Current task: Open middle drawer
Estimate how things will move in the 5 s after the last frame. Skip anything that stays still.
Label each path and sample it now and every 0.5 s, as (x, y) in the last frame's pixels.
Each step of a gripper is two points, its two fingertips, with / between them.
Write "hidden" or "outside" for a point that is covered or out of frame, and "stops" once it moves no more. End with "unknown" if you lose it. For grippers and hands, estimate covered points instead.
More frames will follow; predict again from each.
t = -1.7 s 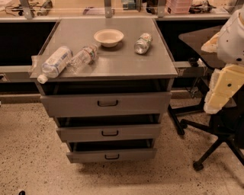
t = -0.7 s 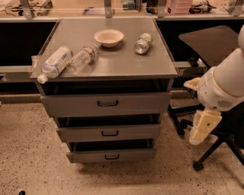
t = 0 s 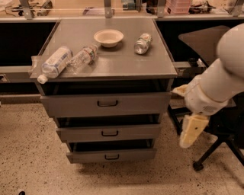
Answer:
robot gripper: (172, 91)/(184, 146) (156, 106)/(164, 151) (150, 112)/(157, 153) (147, 117)/(156, 157) (140, 128)/(151, 163) (138, 127)/(148, 161) (136, 124)/(146, 155) (135, 122)/(143, 149) (134, 125)/(141, 149) (133, 127)/(140, 152) (132, 128)/(140, 154)

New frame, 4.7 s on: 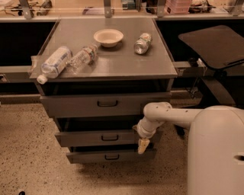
grey drawer with black handle: (109, 131) (109, 131) (109, 131) (109, 132) (109, 135) (109, 138) (109, 140) (109, 140) (109, 142) (109, 147) (109, 148)
robot gripper: (133, 128)/(140, 153) (132, 128)/(141, 155) (132, 128)/(141, 156) (131, 130)/(141, 158) (131, 136)/(141, 162) (131, 142)/(142, 167) (130, 144)/(146, 173) (129, 145)/(145, 177) (129, 151)/(139, 173) (131, 158)/(141, 178) (131, 161)/(148, 184)

